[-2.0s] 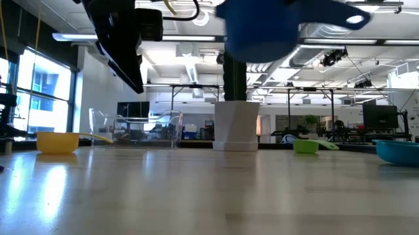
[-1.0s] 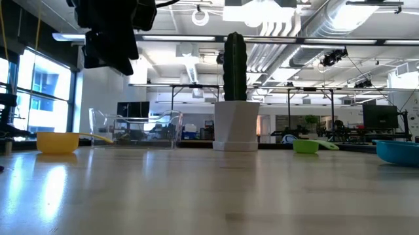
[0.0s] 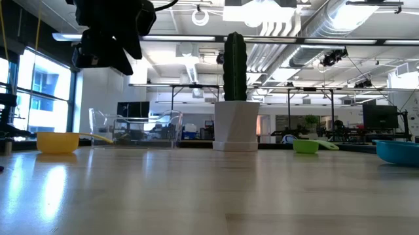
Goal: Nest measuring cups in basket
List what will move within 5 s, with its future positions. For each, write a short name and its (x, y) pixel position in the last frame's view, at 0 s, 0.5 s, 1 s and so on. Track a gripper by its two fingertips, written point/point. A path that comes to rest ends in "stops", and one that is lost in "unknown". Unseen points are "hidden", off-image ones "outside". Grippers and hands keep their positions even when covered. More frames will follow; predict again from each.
dark blue measuring cup: hidden hidden hidden hidden hidden hidden hidden (302, 131) (292, 130) (285, 130) (285, 130)
orange measuring cup: hidden hidden hidden hidden hidden hidden (418, 138) (335, 144) (291, 144) (284, 144) (284, 144)
red measuring cup: hidden hidden hidden hidden hidden hidden hidden (302, 137) (292, 136) (285, 136) (285, 136)
robot's left gripper: (132, 73)/(139, 60) (132, 73)/(139, 60) (132, 73)/(139, 60) (132, 73)/(139, 60) (132, 73)/(139, 60) (142, 66)/(146, 52) (142, 66)/(145, 52) (140, 68)/(142, 54) (136, 69)/(138, 55) (106, 88)/(106, 79) (65, 97)/(62, 93)
robot's right gripper: outside outside outside outside outside outside outside outside (332, 118)/(341, 128) (330, 58)/(339, 74) (303, 3)/(311, 17)

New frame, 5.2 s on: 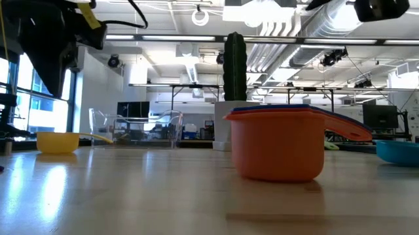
yellow measuring cup: (62, 142) (62, 142) (62, 142) (62, 142) (62, 142) (65, 140) (85, 122) (144, 59) (181, 14) (159, 28) (124, 51)
robot's left gripper: (61, 97)/(57, 94) (65, 93)/(62, 90) (70, 108)/(72, 107) (63, 125)/(66, 126) (70, 136)/(73, 138) (67, 145)/(68, 147) (81, 130)/(81, 130) (155, 52)/(156, 51) outside (172, 17)/(173, 15) (134, 51)/(135, 50)
robot's right gripper: outside/(308, 7) (303, 3)/(308, 12) (307, 28)/(313, 34) (307, 31)/(312, 38) (307, 31)/(312, 38) (307, 31)/(312, 38) (303, 30)/(309, 36) (301, 39)/(308, 45) (307, 39)/(313, 46) (342, 46)/(349, 54) (380, 54)/(385, 68)

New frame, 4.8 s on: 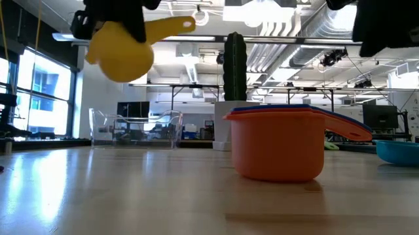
dark blue measuring cup: (285, 130) (285, 130) (285, 130) (271, 130) (248, 130) (223, 131) (204, 131) (204, 131) (204, 131) (198, 131) (187, 131)
orange measuring cup: (284, 144) (284, 144) (284, 144) (269, 144) (247, 143) (222, 142) (202, 141) (202, 141) (202, 141) (197, 141) (186, 141)
red measuring cup: (285, 136) (285, 136) (285, 136) (270, 136) (247, 136) (223, 136) (203, 136) (203, 136) (203, 136) (197, 136) (186, 135)
yellow measuring cup: (128, 48) (117, 54) (118, 54) (131, 63) (137, 65) (141, 66) (150, 61) (179, 36) (190, 69) (191, 90) (186, 107)
robot's left gripper: (142, 45)/(143, 44) (132, 52)/(133, 51) (134, 53)/(135, 52) (145, 62)/(146, 62) (158, 72)/(159, 71) (157, 74)/(157, 74) (161, 59)/(162, 58) (198, 29)/(199, 28) (208, 71)/(209, 70) (207, 93)/(208, 92) (193, 103)/(194, 101)
robot's right gripper: (359, 43)/(365, 55) (381, 93)/(385, 107) (335, 121)/(340, 129) (315, 118)/(322, 126) (262, 120)/(270, 127) (221, 124)/(230, 133) (227, 86)/(236, 96) (235, 15)/(242, 25) (239, 0)/(245, 10) (240, 2)/(246, 12) (241, 3)/(247, 13)

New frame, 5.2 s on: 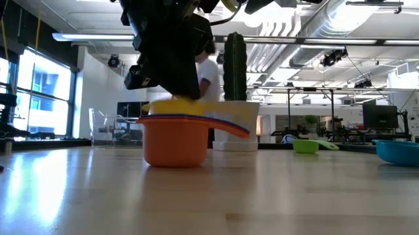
yellow measuring cup: (183, 114) (182, 121) stops
robot's left gripper: (193, 104)/(197, 100) (191, 90)/(198, 81) (141, 60)/(144, 53) (139, 72)/(141, 70) (142, 76)/(143, 73) (138, 78)/(139, 75) (137, 77)/(137, 74) (137, 78)/(137, 75) (138, 78)/(139, 76) (141, 81)/(142, 78) (141, 82)/(144, 79)
robot's right gripper: (241, 3)/(247, 13) (243, 3)/(250, 13) (253, 36)/(260, 45) (230, 114)/(239, 118) (218, 118)/(227, 121) (221, 119)/(230, 121) (231, 89)/(239, 91) (270, 86)/(275, 85) (281, 88)/(283, 86) (301, 106)/(304, 105) (292, 116)/(296, 117)

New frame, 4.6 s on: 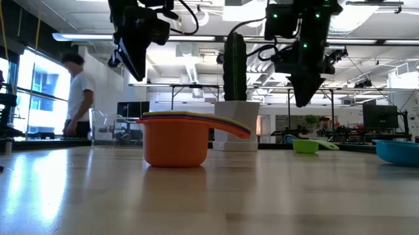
green measuring cup: (310, 146) (310, 146) (310, 146) (311, 145) (316, 145) (316, 131) (285, 87) (225, 45) (192, 47) (187, 77) (186, 96)
robot's left gripper: (141, 81)/(143, 79) (141, 82)/(144, 79) (141, 82)/(145, 80) (142, 82)/(145, 80) (142, 83)/(145, 80) (142, 83)/(145, 80) (136, 76)/(137, 71) (129, 71)/(129, 66) stops
robot's right gripper: (298, 107)/(302, 107) (291, 119)/(296, 120) (295, 129)/(302, 129) (299, 144)/(304, 144) (304, 145)/(305, 145) (308, 128)/(308, 128) (279, 83)/(279, 83) (223, 37)/(223, 37) (199, 41)/(198, 41) (198, 82)/(197, 82) (200, 97)/(197, 96)

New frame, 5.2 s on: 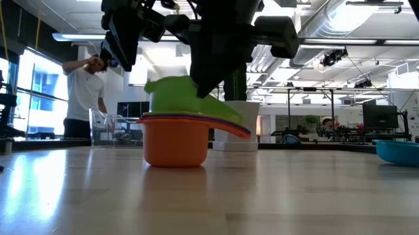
green measuring cup: (184, 99) (183, 121) stops
teal measuring cup: (403, 152) (403, 152) (403, 152) (403, 152) (403, 152) (403, 152) (403, 152) (405, 152) (393, 144) (335, 104) (257, 48)
robot's left gripper: (129, 71)/(132, 66) (129, 71)/(132, 66) (131, 74)/(133, 70) (131, 74)/(133, 70) (137, 73)/(139, 69) (139, 73)/(141, 69) (146, 71)/(148, 66) (146, 70)/(149, 66) (146, 70)/(148, 66) (142, 69)/(144, 64) (136, 64)/(138, 59)
robot's right gripper: (200, 97)/(194, 95) (202, 95)/(196, 93) (252, 99)/(250, 99) (298, 117)/(297, 116) (335, 108)/(338, 108) (371, 121)/(376, 122) (380, 130)/(387, 130) (393, 155)/(399, 151) (405, 154)/(405, 154) (314, 98)/(315, 98) (249, 39)/(249, 39)

